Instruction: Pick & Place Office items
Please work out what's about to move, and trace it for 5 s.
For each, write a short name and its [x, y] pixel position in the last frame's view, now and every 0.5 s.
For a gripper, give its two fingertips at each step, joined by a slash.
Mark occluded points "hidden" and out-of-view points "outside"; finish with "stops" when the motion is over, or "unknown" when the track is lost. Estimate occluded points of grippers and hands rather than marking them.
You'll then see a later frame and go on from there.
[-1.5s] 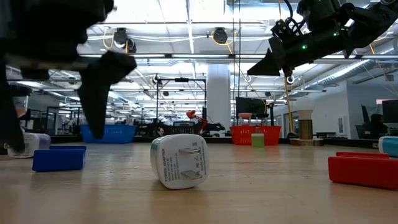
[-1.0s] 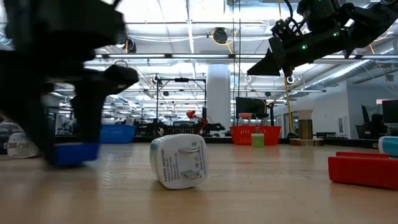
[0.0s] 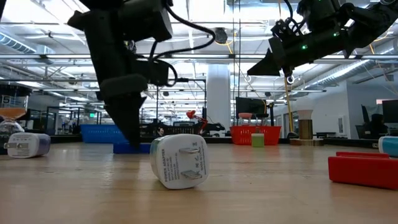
blue plastic clip: [133, 149] [135, 145] [136, 140] [153, 128] [179, 111] [184, 119] hidden hidden hidden hidden hidden
robot's left gripper: [133, 143]/[137, 147] [137, 136]/[138, 140] [136, 148]/[135, 150] [157, 103]/[160, 102] [180, 104]/[186, 103] [186, 123]/[187, 124] [183, 131]/[184, 133] [184, 130]/[185, 132] [180, 121]/[179, 122] [176, 126]/[176, 126] [171, 131]/[171, 132]

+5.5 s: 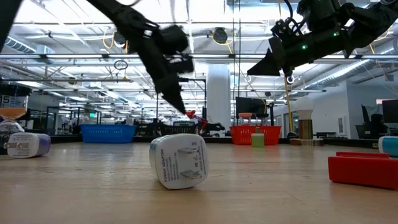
small green bottle: [257, 139] [257, 139] [257, 139] [257, 139] [257, 139] [257, 139] [257, 139] [230, 122] [192, 119] [172, 128] hidden
robot's left gripper: [186, 114]/[186, 114] [175, 74]/[175, 73] [165, 73]/[165, 72] [164, 71]/[164, 71] [160, 79]/[160, 79] [151, 90]/[151, 90] [151, 90]/[151, 90] [139, 90]/[139, 90] [135, 96]/[136, 96] stops
robot's right gripper: [248, 70]/[249, 70] [248, 70]/[249, 70] [245, 54]/[246, 54] [259, 87]/[259, 87] [258, 109]/[263, 109] [254, 126]/[262, 125] [254, 139]/[260, 136] [240, 122]/[243, 122] [179, 120]/[181, 119] [170, 128]/[172, 127] [169, 140]/[172, 139]

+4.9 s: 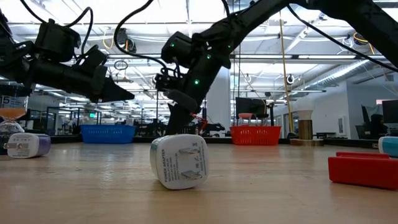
small green bottle: hidden [168, 136] [168, 136] [168, 136] [168, 136] [168, 136] [168, 136] [167, 136] [160, 127] [147, 103] [125, 100]
robot's left gripper: [135, 96]/[135, 96] [134, 100]/[135, 99] [136, 100]/[136, 100] [149, 99]/[150, 98] [167, 104]/[164, 104] [179, 122]/[173, 124] [175, 134]/[170, 137] [173, 137]/[168, 139] [172, 137]/[169, 138] [153, 107]/[151, 107] [119, 95]/[124, 95]
robot's right gripper: [170, 138]/[172, 137] [165, 134]/[169, 131] [199, 87]/[200, 87] [236, 75]/[236, 75] [239, 72]/[239, 72] stops

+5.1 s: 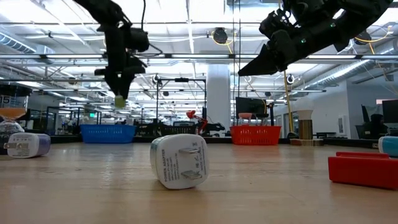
robot's left gripper: [118, 100]/[124, 100] [109, 117]/[116, 118] [108, 125]/[115, 126] [107, 132]/[114, 132] [103, 132]/[111, 133] [103, 132]/[112, 133] [104, 132]/[112, 133] [105, 131]/[117, 133] [105, 116]/[116, 117] [128, 100]/[128, 100] [147, 81]/[147, 81]
robot's right gripper: [239, 71]/[239, 71] [239, 72]/[239, 72] [239, 71]/[239, 71] [239, 71]/[239, 71] [239, 71]/[239, 71] [239, 71]/[239, 71] [239, 71]/[239, 71] [239, 71]/[239, 71] [239, 71]/[239, 71] [239, 70]/[239, 70] [237, 31]/[237, 31]

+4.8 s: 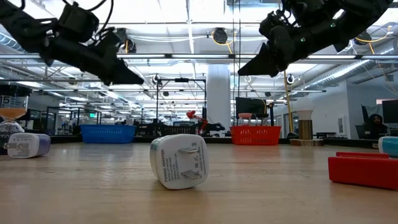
red plastic clip: [365, 170] [365, 170] [365, 170] [365, 170] [365, 170] [365, 170] [324, 161] [229, 133] hidden hidden [199, 145]
robot's left gripper: [144, 81]/[145, 81] [156, 76]/[156, 76] [159, 87]/[159, 87] [161, 79]/[161, 79] [160, 86]/[159, 85] [159, 87]/[159, 86] [159, 88]/[159, 88] [159, 91]/[159, 90] [159, 91]/[159, 90] [158, 93]/[158, 93] [156, 98]/[156, 98]
robot's right gripper: [239, 70]/[239, 70] [246, 52]/[246, 52] [298, 77]/[292, 82] [368, 97]/[321, 105] outside/[334, 140] outside/[338, 162] [341, 160]/[312, 155] [228, 131]/[230, 129] [210, 145]/[211, 143] [208, 147]/[209, 143] [216, 103]/[216, 101]

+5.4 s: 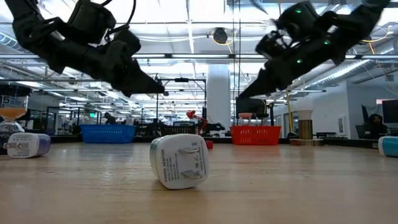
robot's left gripper: [165, 89]/[165, 89] [181, 92]/[181, 92] [194, 109]/[194, 109] [199, 107]/[199, 107] [192, 112]/[198, 109] [199, 137]/[205, 139] [193, 147]/[196, 149] [185, 129]/[187, 131] [183, 100]/[183, 100] [186, 135]/[188, 138] [191, 144]/[192, 148]
robot's right gripper: [240, 94]/[240, 94] [252, 79]/[252, 80] [259, 77]/[259, 77] [260, 81]/[260, 81] stops

